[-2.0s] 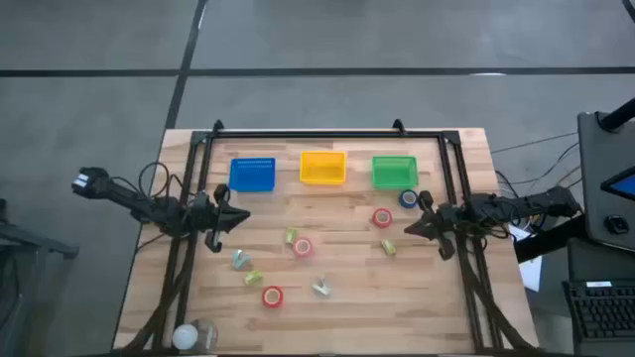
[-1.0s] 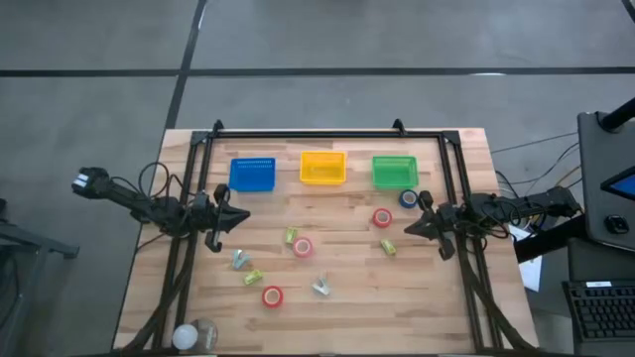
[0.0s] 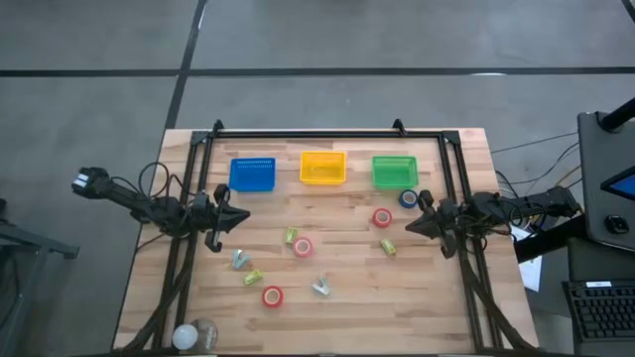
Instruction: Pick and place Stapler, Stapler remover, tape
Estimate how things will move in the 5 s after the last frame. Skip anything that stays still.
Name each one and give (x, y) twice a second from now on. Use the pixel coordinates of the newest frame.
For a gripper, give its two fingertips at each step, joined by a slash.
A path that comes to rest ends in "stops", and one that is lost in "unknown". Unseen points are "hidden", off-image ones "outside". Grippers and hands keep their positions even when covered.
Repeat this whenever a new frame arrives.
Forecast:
robot's right gripper: (406, 228)/(406, 228) (394, 222)/(394, 218) (398, 217)/(404, 206) (399, 209)/(408, 202) (400, 210)/(409, 202) (402, 208)/(405, 205) (394, 212)/(396, 210) (388, 184)/(389, 183) (396, 172)/(398, 171) stops

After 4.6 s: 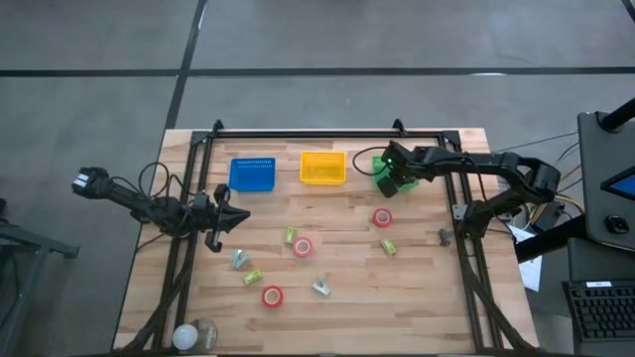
red tape roll: (382, 217) (382, 217) (382, 217) (382, 217) (382, 217) hidden hidden (379, 203) hidden hidden hidden
robot's right gripper: (394, 177)/(396, 176) (392, 175)/(398, 171) (382, 188)/(389, 181) (376, 218)/(380, 210) (377, 226)/(381, 218) (378, 223)/(379, 221) (375, 217)/(376, 215) (378, 197)/(379, 195) (392, 172)/(393, 170) stops

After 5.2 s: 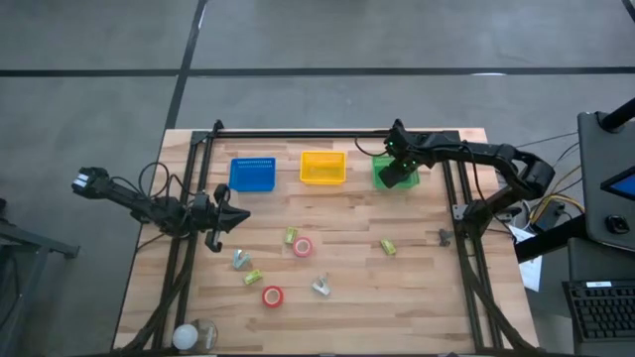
small green stapler: (388, 247) (388, 247) (388, 247) (388, 247) (388, 247) hidden hidden hidden hidden hidden (343, 199)
robot's right gripper: (394, 171)/(396, 169) (391, 171)/(398, 167) (382, 177)/(387, 171) (383, 210)/(387, 205) (386, 243)/(393, 234) (386, 251)/(395, 240) (384, 254)/(392, 243) (385, 254)/(391, 245) (384, 252)/(387, 247) (368, 243)/(371, 237) (348, 216)/(350, 210)

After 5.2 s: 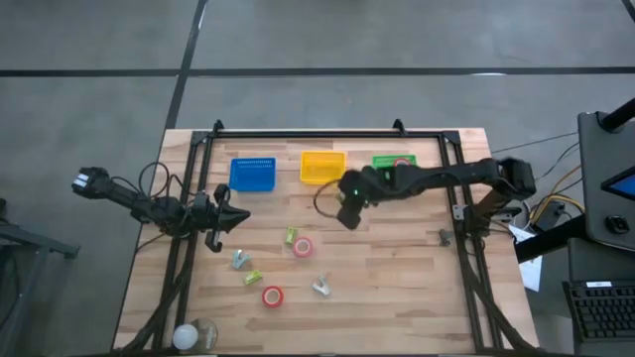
small green stapler: (343, 199) (338, 170) hidden hidden hidden (329, 175) stops
robot's right gripper: (342, 203)/(345, 197) (336, 176)/(340, 173) (331, 171)/(336, 167) (331, 169)/(336, 165) (330, 169)/(338, 162) (310, 217)/(313, 205) (303, 253)/(302, 241) (304, 260)/(302, 250) (307, 254)/(306, 252) (317, 240)/(317, 238) (347, 205)/(348, 203)

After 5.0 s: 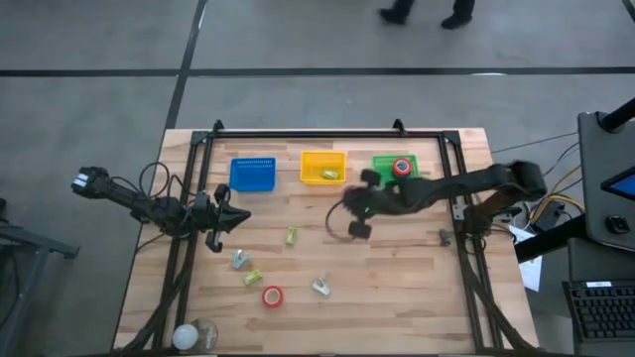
robot's left gripper: (250, 214)/(250, 215) (250, 214)/(250, 215) (250, 214)/(250, 215) (250, 214)/(250, 215) (250, 214)/(250, 215) (250, 214)/(250, 215) (250, 214)/(250, 215) (250, 214)/(250, 215) (244, 200)/(244, 201) (256, 230)/(256, 230) (270, 280)/(270, 284)
robot's right gripper: (347, 205)/(348, 203) (379, 170)/(380, 169) (378, 172)/(380, 171) (377, 174)/(379, 173) (376, 176)/(381, 172) (372, 175)/(379, 169) (355, 209)/(359, 202) (351, 235)/(353, 227) (347, 240)/(348, 234) stops

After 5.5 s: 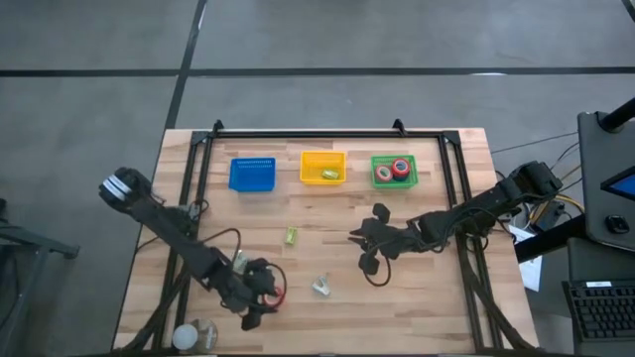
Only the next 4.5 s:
red tape roll: (272, 297) (272, 297) (272, 297) (272, 297) (290, 287) (308, 278) (316, 269) (324, 260) (327, 254) (327, 253)
robot's left gripper: (278, 300)/(276, 314) (279, 306)/(279, 320) (276, 299)/(276, 312) (277, 301)/(278, 313) (286, 291)/(286, 294) (309, 284)/(309, 287) (316, 281)/(315, 286) (323, 262)/(322, 267) (325, 256)/(324, 261) (326, 255)/(325, 261)
robot's right gripper: (349, 238)/(350, 234) (348, 237)/(349, 234) (348, 237)/(349, 234) (347, 237)/(348, 234) (345, 237)/(346, 234) (338, 248)/(339, 240) (334, 259)/(333, 242) (335, 261)/(334, 244) (333, 254)/(332, 239) (332, 247)/(332, 241)

